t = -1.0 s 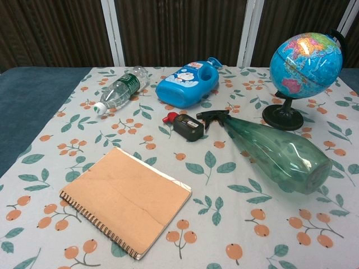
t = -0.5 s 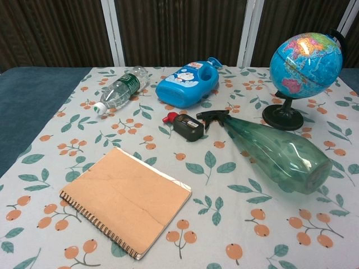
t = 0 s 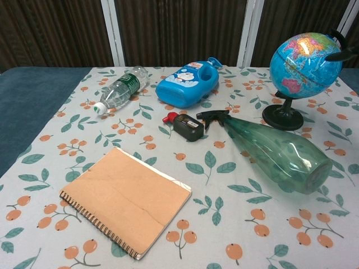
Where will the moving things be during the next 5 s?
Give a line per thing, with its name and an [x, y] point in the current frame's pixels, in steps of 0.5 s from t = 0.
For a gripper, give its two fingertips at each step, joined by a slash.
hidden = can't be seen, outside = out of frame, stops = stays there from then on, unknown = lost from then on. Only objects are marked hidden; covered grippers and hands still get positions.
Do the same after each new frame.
black robot gripper: [325, 59]/[326, 58] [306, 64]/[307, 62] [321, 69]/[323, 67] [340, 72]/[342, 71] outside outside [304, 62]/[306, 59] [315, 65]/[316, 63] [336, 70]/[338, 68] [342, 74]/[343, 72] outside

